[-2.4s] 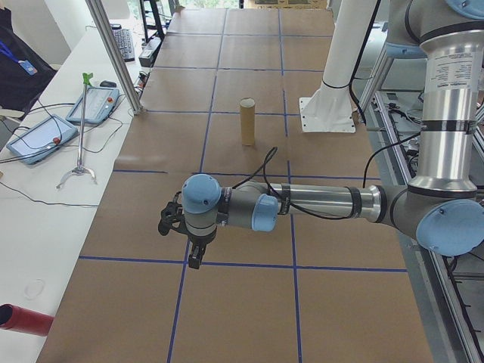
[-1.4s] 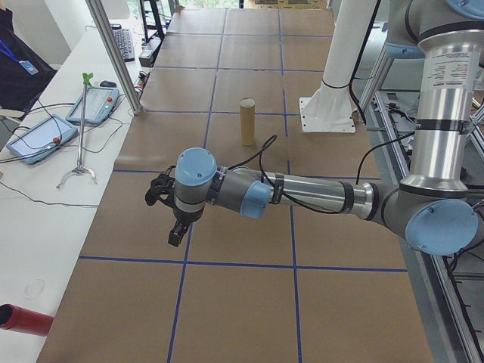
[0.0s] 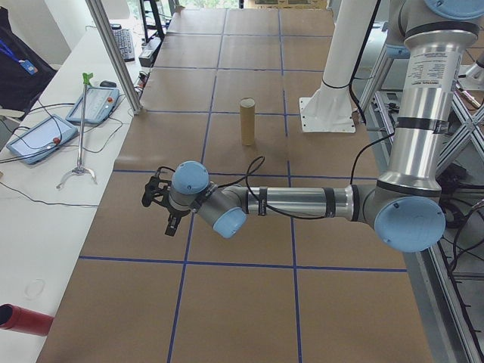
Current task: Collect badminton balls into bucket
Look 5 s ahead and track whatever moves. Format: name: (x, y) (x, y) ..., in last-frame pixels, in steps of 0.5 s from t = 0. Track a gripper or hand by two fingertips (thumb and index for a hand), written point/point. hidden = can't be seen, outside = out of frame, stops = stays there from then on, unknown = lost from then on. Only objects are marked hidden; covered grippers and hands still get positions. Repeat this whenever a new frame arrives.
white shuttlecock: hidden hidden hidden hidden (213, 194) (213, 194) (213, 194) (211, 193) (210, 189) (209, 175) (207, 161)
robot gripper: (169, 235)/(173, 230) (185, 227)/(188, 223) (197, 214)/(199, 210) (208, 202)/(210, 198) (217, 204)/(218, 200) (218, 202)/(219, 197) (216, 199)/(217, 195) (214, 198)/(215, 194) (213, 193)/(213, 190) (210, 176)/(211, 173) (208, 160)/(209, 157)

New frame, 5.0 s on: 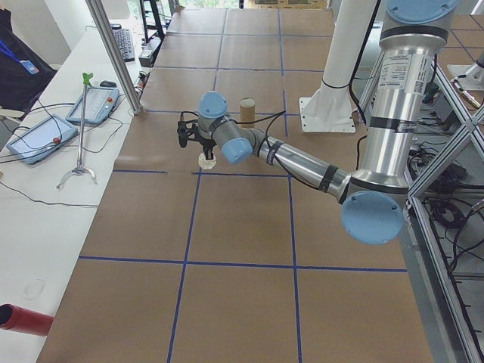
white shuttlecock: (207, 161) (212, 137) (217, 112) (225, 96) (237, 92) (246, 88) (246, 91) (246, 95) (247, 100) stops
robot gripper: (208, 160)/(209, 157) (212, 133)/(214, 130) (217, 107)/(218, 104) (224, 90)/(225, 87) (234, 85)/(236, 83) (243, 81)/(245, 79) (243, 85)/(244, 82) (235, 88)/(237, 85) (228, 91)/(230, 88) (212, 115)/(212, 112) (186, 167)/(182, 162)

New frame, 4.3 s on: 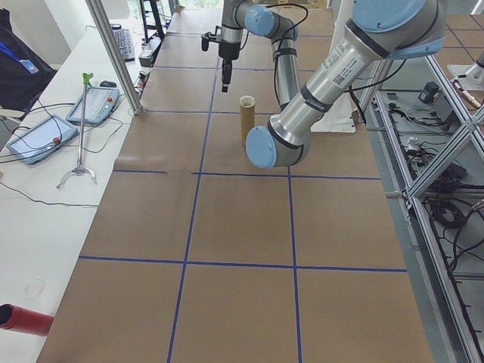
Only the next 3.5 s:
robot gripper: (224, 92)/(225, 90) (197, 144)/(195, 141) (171, 197)/(164, 191) (184, 223)/(179, 218) (197, 249)/(193, 244) (203, 264)/(200, 258) (200, 263)/(198, 257) (198, 262)/(196, 257)
human hand on the left: outside outside outside outside outside outside (38, 90)/(42, 95) (50, 80)/(56, 85)

